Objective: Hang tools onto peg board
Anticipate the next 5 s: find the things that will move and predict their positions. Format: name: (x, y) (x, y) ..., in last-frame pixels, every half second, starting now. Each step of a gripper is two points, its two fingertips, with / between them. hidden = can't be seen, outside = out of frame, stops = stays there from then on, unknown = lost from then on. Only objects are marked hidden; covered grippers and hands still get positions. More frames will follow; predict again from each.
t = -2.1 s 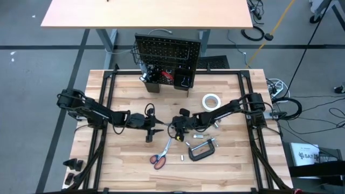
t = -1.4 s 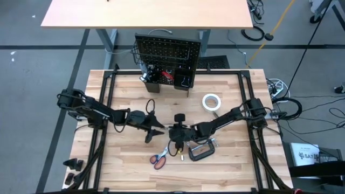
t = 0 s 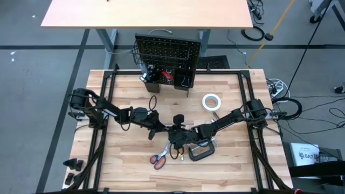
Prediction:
black-handled pliers: (171, 130) (173, 118) (174, 107) (179, 107) (184, 112) (189, 119) (192, 120) (191, 122) (188, 123) (185, 125) (183, 127)
robot's left gripper: (167, 129)/(167, 131) (167, 129)/(167, 129) (167, 113)/(167, 113) (159, 108)/(159, 109) (177, 118)/(177, 119) (178, 121)/(178, 122) (185, 124)/(185, 125) (186, 124)/(186, 126) (183, 119)/(183, 128) (182, 119)/(181, 130) (184, 121)/(183, 131)
robot's right gripper: (168, 129)/(168, 127) (170, 129)/(170, 127) (186, 130)/(186, 123) (199, 121)/(199, 115) (185, 126)/(184, 120) (183, 126)/(183, 119) (184, 125)/(184, 118) (184, 123)/(184, 121) (183, 123)/(183, 122) (181, 123)/(181, 122) (178, 131)/(178, 130)

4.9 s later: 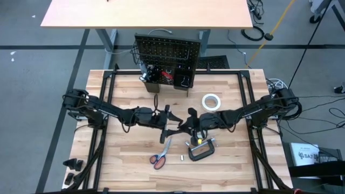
black-handled pliers: (183, 127) (184, 127) (184, 127) (184, 127) (183, 126) (183, 126) (183, 126) (184, 123) (180, 117) (176, 110) (168, 99)
robot's left gripper: (183, 121)/(182, 131) (185, 120)/(184, 130) (189, 120)/(189, 130) (189, 117)/(189, 127) (190, 116)/(190, 126) (192, 117)/(192, 128) (192, 120)/(192, 128) (192, 123)/(192, 124) (190, 119)/(190, 120) (186, 114)/(186, 115) (164, 86)/(164, 87)
robot's right gripper: (178, 130)/(178, 129) (178, 130)/(178, 129) (179, 131)/(179, 130) (179, 131)/(179, 130) (178, 129)/(178, 128) (178, 129)/(178, 128) (178, 129)/(178, 128) (178, 129)/(178, 128) (179, 129)/(179, 123) (192, 125)/(192, 119) (195, 121)/(196, 116)

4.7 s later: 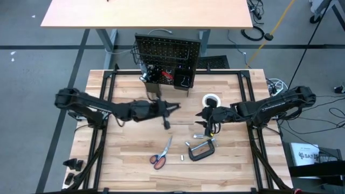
black-handled pliers: (174, 107) (164, 93) (154, 79) (152, 73) (154, 73) (154, 73) (152, 72) stops
robot's left gripper: (180, 105)/(180, 106) (159, 80)/(159, 80) (155, 73)/(156, 73) (156, 70)/(156, 71) (159, 72)/(160, 72) (154, 65)/(157, 69) (155, 66)/(160, 73) (161, 94)/(163, 103) (166, 123)/(167, 132) (169, 122)/(170, 131) (168, 118)/(170, 127)
robot's right gripper: (195, 122)/(196, 116) (194, 121)/(195, 115) (192, 120)/(193, 115) (191, 120)/(192, 114) (191, 120)/(192, 114) (191, 120)/(192, 114) (192, 120)/(192, 115) (192, 120)/(192, 115) (196, 129)/(196, 123) (200, 131)/(202, 127) (199, 130)/(201, 125)

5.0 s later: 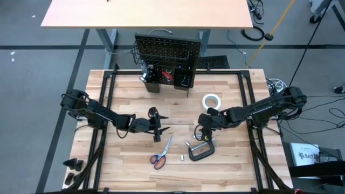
robot's left gripper: (168, 118)/(170, 127) (171, 127)/(170, 136) (172, 124)/(171, 133) (171, 124)/(171, 133) (164, 121)/(163, 130) (161, 118)/(161, 127) (161, 120)/(160, 129) stops
robot's right gripper: (199, 130)/(201, 125) (197, 141)/(197, 135) (193, 147)/(192, 141) (181, 148)/(180, 142) (173, 152)/(172, 146) (167, 157)/(164, 152) (168, 153)/(165, 148) (168, 151)/(166, 146) (168, 152)/(165, 147) (168, 149)/(165, 144) (172, 145)/(170, 141)

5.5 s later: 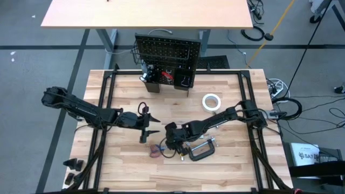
red and blue scissors: (163, 148) (168, 149) (168, 147) (168, 144) (168, 142) (168, 140) (167, 138) (166, 135) stops
robot's left gripper: (160, 122)/(160, 131) (159, 123)/(158, 132) (152, 127)/(150, 136) (154, 134)/(153, 142) (158, 137)/(158, 145) (160, 138)/(159, 147) (160, 136)/(160, 140) (159, 135)/(159, 137) (154, 128)/(154, 129) stops
robot's right gripper: (172, 144)/(172, 143) (178, 143)/(178, 143) (177, 140)/(177, 140) (177, 140)/(177, 140) (176, 141)/(176, 141) (176, 140)/(176, 140) (167, 118)/(167, 117) (165, 110)/(165, 110) (165, 105)/(166, 105) (165, 109)/(165, 109) (165, 115)/(166, 114)

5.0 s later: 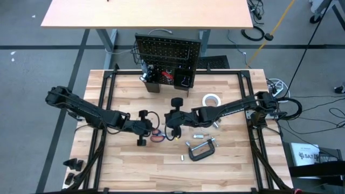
red and blue scissors: (165, 134) (164, 135) (164, 135) (165, 135) (165, 135) (164, 132) (165, 127) (168, 120) (171, 115) (174, 116) (175, 116)
robot's left gripper: (154, 129)/(154, 129) (154, 131)/(154, 133) (156, 131)/(157, 138) (156, 132)/(156, 139) (156, 134)/(156, 136) (153, 130)/(153, 133) (157, 131)/(157, 134) (162, 123)/(163, 126) (163, 117)/(165, 119) (167, 117)/(168, 119) (167, 115)/(170, 120)
robot's right gripper: (165, 115)/(166, 114) (168, 120)/(168, 119) (169, 120)/(169, 120) (169, 120)/(169, 120) (169, 120)/(169, 120) (172, 126)/(172, 125) (189, 117)/(189, 117) (196, 114)/(196, 112) (180, 121)/(181, 112) (172, 116)/(175, 108) (173, 114)/(173, 113)

